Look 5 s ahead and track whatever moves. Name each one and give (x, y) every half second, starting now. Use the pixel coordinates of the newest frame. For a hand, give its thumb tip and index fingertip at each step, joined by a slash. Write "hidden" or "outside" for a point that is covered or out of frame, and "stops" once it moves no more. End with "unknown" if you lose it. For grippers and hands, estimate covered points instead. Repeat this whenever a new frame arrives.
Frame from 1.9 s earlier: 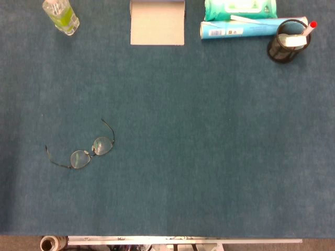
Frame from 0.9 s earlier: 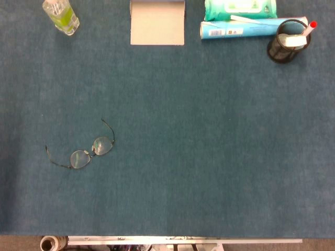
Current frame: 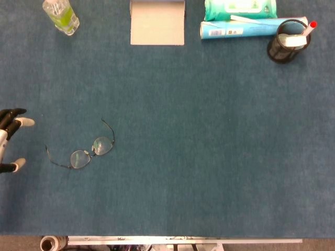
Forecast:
wire-rimmed eyeglasses: (86, 149) (86, 149) (86, 149) (86, 149) (85, 151) (80, 159) (80, 161) (80, 161) (80, 161) (81, 162) (83, 163)
white and black robot hand: (24, 160)/(33, 123) (41, 169)/(56, 131) (59, 169)/(74, 128) (63, 167)/(77, 116) (58, 162)/(70, 110) (51, 156)/(59, 104) (48, 161)/(58, 108) (33, 154)/(42, 105) (36, 139)/(44, 95) (51, 143)/(62, 100) (66, 149)/(80, 108)

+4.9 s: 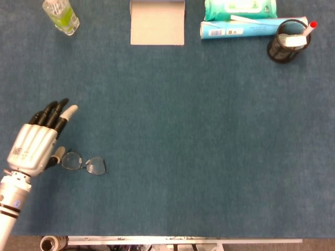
wire-rimmed eyeglasses: (83, 163) (83, 163) (81, 164) (79, 166) stops
white and black robot hand: (63, 148)/(76, 107) (75, 153)/(90, 113) (82, 156)/(98, 119) (83, 158)/(99, 122) (79, 156)/(96, 119) (69, 151)/(86, 111) (60, 160)/(76, 118) (69, 171)/(87, 127) (84, 180)/(106, 137) (97, 182)/(121, 140) (100, 176)/(122, 133)

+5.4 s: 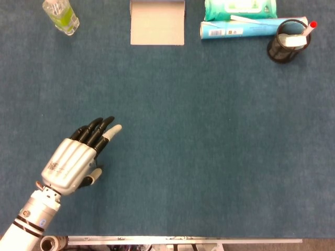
white and black robot hand: (100, 170)/(120, 126) (96, 167)/(114, 122) (100, 173)/(121, 129) (99, 166)/(119, 123) (84, 158)/(100, 114) (75, 155)/(90, 111) (69, 151)/(82, 108) (69, 155)/(82, 113) stops

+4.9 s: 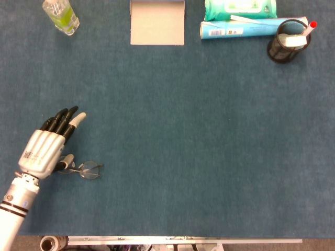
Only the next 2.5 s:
white and black robot hand: (72, 155)/(85, 114) (63, 155)/(74, 113) (61, 159)/(71, 118) (63, 159)/(73, 117) (48, 142)/(59, 97) (3, 135)/(9, 83)

